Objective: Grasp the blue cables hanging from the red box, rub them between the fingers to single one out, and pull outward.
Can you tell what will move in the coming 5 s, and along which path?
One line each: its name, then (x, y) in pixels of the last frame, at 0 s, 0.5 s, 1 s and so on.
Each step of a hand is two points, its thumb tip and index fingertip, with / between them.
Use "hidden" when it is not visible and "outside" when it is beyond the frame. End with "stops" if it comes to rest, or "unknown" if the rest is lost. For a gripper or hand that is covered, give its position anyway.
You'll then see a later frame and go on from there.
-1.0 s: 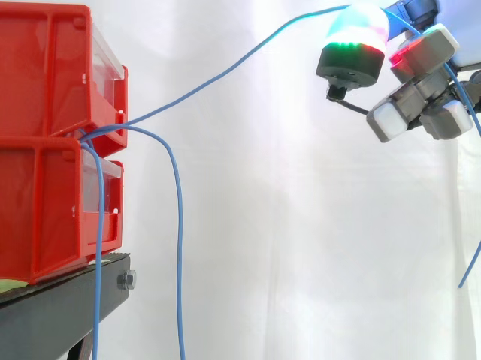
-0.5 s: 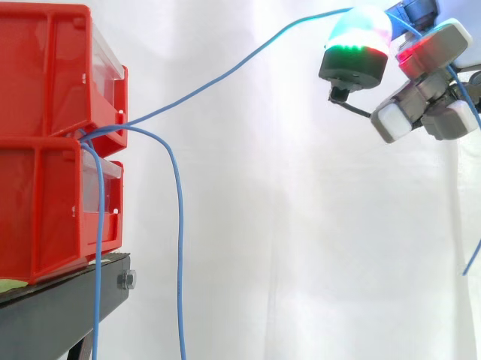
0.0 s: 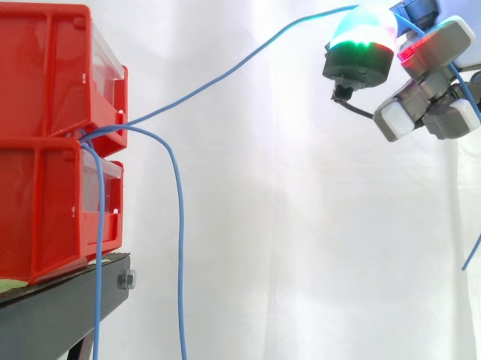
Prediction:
blue cable: (295, 22) (289, 26) (283, 31) (279, 27) (279, 27) (280, 25) (266, 34) (248, 47) (235, 57) stops
robot hand: (370, 11)/(371, 0) (370, 17)/(374, 5) (370, 24)/(378, 10) (369, 24)/(375, 9) (369, 22)/(375, 6) (372, 16)/(376, 3) (377, 10)/(381, 2) (383, 5)/(386, 1) (390, 0)/(393, 0) (399, 0)/(401, 0) (399, 0)/(401, 0)

